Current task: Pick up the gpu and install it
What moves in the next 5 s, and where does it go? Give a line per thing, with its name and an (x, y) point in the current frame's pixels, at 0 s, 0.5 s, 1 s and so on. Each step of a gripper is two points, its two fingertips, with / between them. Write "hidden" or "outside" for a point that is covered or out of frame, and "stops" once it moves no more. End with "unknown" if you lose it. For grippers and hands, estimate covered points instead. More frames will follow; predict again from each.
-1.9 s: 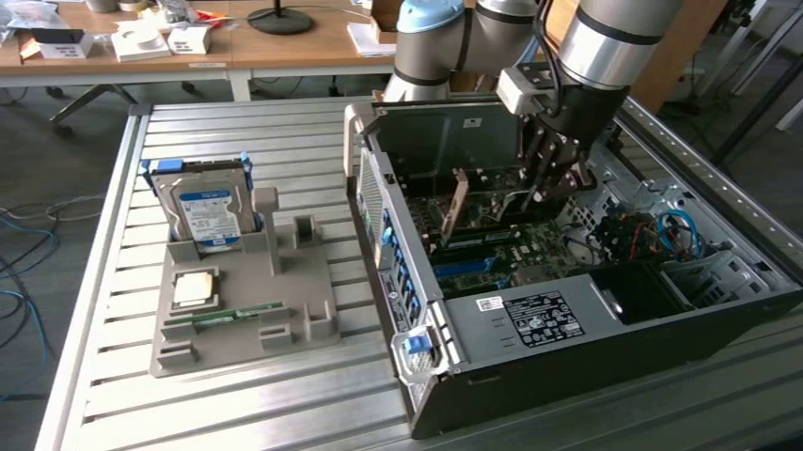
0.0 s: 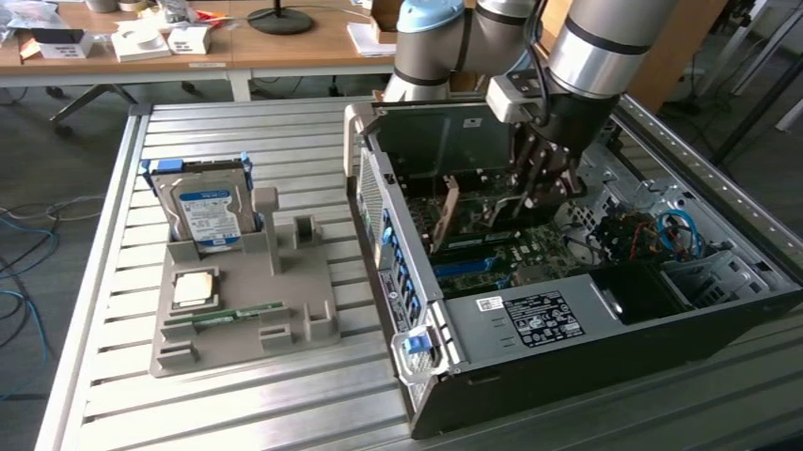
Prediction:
graphics card with metal bracket: (492, 217) (490, 218) (488, 219) (486, 220) (484, 222) (483, 224) (482, 227) (482, 229) stops
gripper: (518, 203)/(523, 212) (517, 203)/(523, 213) (514, 204)/(520, 214) (512, 206)/(518, 215) (512, 206)/(517, 216) (511, 208)/(516, 217) (510, 211)/(515, 220) (509, 213)/(514, 222) stops

